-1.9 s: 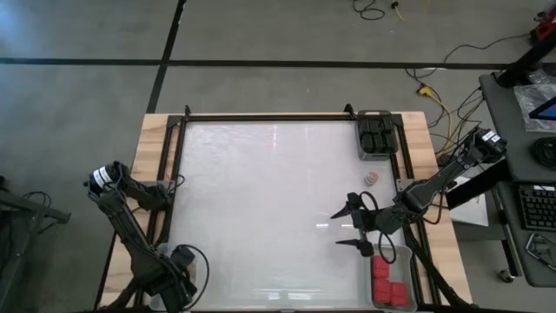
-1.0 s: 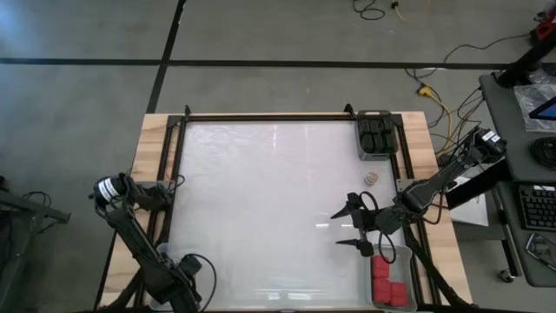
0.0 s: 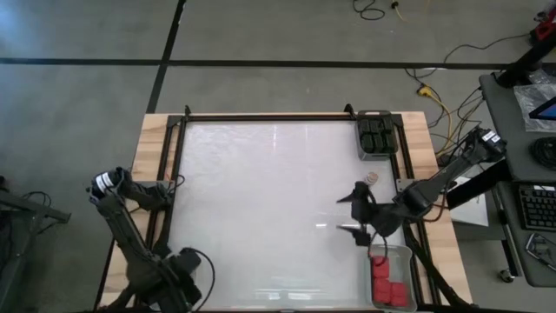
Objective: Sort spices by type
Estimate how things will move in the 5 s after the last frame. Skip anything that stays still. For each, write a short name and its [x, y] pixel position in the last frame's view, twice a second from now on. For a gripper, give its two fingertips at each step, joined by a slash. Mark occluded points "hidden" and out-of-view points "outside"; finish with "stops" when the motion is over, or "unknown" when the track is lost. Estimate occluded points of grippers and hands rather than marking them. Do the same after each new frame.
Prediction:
small spice jar with brown lid: [371, 178] hidden hidden hidden hidden hidden hidden [308, 175] [305, 175] [299, 177] [293, 180]
robot's left gripper: [179, 272]/[185, 280] [227, 226]/[233, 237] [244, 196]/[251, 204] [246, 189]/[253, 196] [248, 188]/[255, 195] [248, 188]/[255, 195] [257, 201]/[262, 209] [279, 223]/[280, 232] [288, 212]/[290, 221] [284, 211]/[286, 221] [283, 198]/[287, 211]
robot's right gripper: [336, 227]/[335, 205] [371, 197]/[379, 178] [378, 190]/[383, 173] [382, 185]/[384, 178] [368, 183]/[369, 180] [355, 175]/[355, 171] [332, 172]/[332, 169] [310, 174]/[310, 170] [315, 171]/[316, 165] [300, 170]/[301, 166] [285, 191]/[285, 185]

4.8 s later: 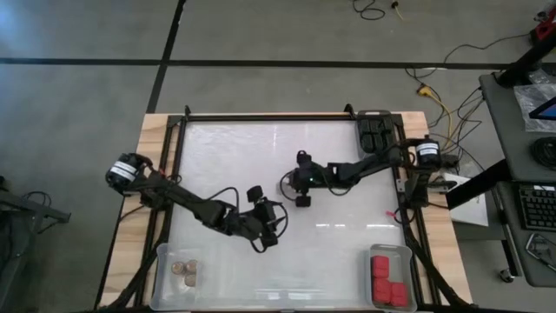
robot's left gripper: [283, 203]/[286, 215] [285, 193]/[287, 208] [282, 183]/[282, 198] [282, 181]/[283, 198] [281, 184]/[281, 199] [283, 184]/[283, 197] [281, 185]/[281, 194] [275, 200]/[275, 209] [241, 267]/[243, 278] [189, 283]/[198, 289] [176, 275]/[185, 280]
robot's right gripper: [287, 182]/[287, 177] [296, 202]/[295, 193] [306, 217]/[305, 203] [304, 218]/[304, 201] [304, 218]/[304, 201] [304, 219]/[304, 204] [305, 221]/[305, 207] [310, 220]/[309, 207] [308, 221]/[306, 208] [300, 224]/[297, 213] [296, 225]/[293, 213]

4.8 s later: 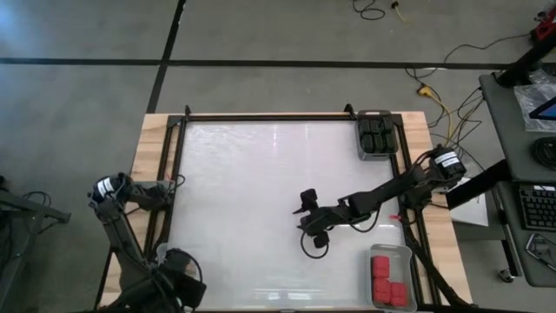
robot's left gripper: [175, 278]/[185, 283] [176, 276]/[186, 281] [174, 278]/[183, 284] [175, 279]/[184, 285] [172, 278]/[181, 283] [174, 277]/[182, 282] [173, 276]/[183, 282] [173, 279]/[183, 286] [167, 286]/[176, 296] [168, 285]/[175, 296] [170, 287]/[173, 293]

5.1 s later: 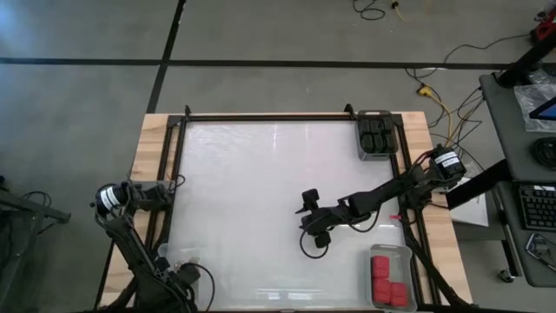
robot's left gripper: [172, 287]/[175, 291] [173, 286]/[175, 290] [167, 280]/[171, 284] [164, 281]/[167, 285] [215, 250]/[218, 254] [241, 208]/[245, 211] [244, 161]/[247, 163] [288, 205]/[288, 209] [261, 185]/[261, 190] [245, 183]/[245, 188] [231, 185]/[230, 190]
robot's right gripper: [299, 225]/[295, 213] [299, 225]/[295, 213] [299, 225]/[295, 213] [299, 227]/[295, 214] [288, 234]/[284, 221] [280, 234]/[277, 221] [294, 203]/[293, 190] [320, 188]/[321, 178] [329, 185]/[331, 176] [340, 181]/[342, 174] [350, 184]/[350, 182]

